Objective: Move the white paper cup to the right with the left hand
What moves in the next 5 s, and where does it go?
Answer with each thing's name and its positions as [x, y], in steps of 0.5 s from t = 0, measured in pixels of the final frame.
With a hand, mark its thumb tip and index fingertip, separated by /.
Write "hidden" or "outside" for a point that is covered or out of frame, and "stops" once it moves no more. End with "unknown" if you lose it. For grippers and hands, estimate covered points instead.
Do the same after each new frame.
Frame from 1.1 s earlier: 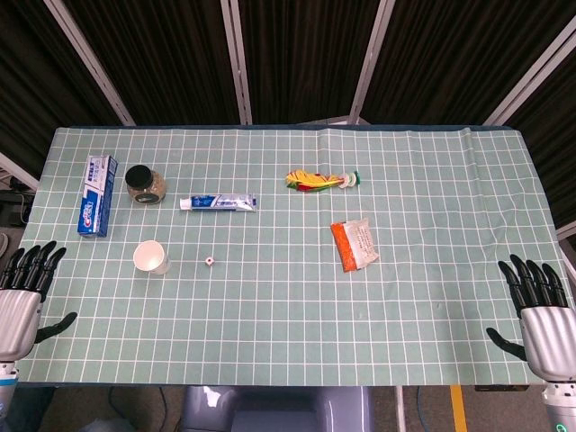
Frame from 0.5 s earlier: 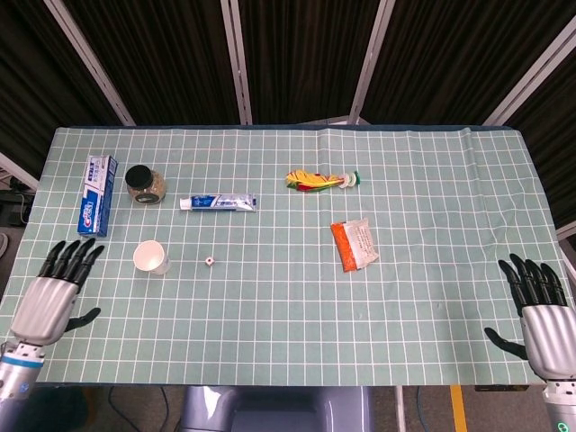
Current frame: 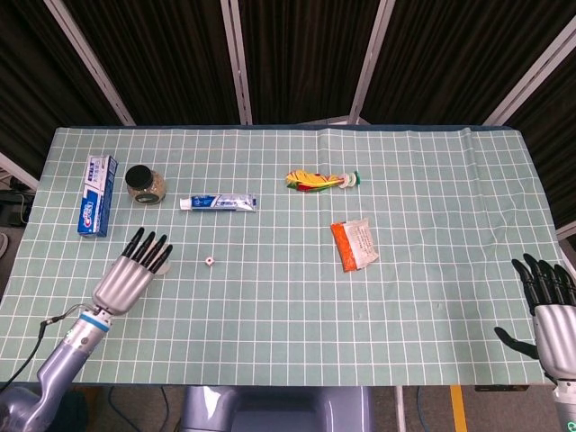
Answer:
white paper cup: [151, 257] hidden [157, 259] [158, 268] [152, 275] [155, 272] [155, 267] [152, 266] [151, 264] [177, 256] [207, 251]
left robot hand: [149, 283]/[171, 247] [158, 274]/[178, 249] [157, 273]/[172, 252] [152, 280]/[158, 254] [150, 289]/[158, 260] [155, 286]/[177, 254] [164, 285]/[190, 260] [161, 280]/[181, 264] [164, 279]/[174, 260] [185, 270]/[183, 243] [207, 257]/[201, 231]

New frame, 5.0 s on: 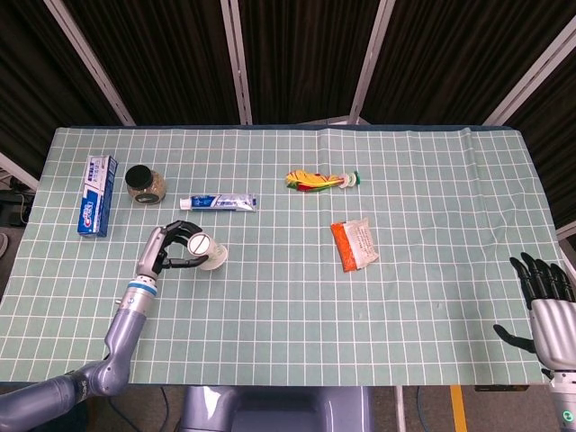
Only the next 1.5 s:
left robot hand: [207, 257]/[201, 231] [211, 260]/[204, 235] [202, 263]/[189, 221] [185, 261]/[164, 197]

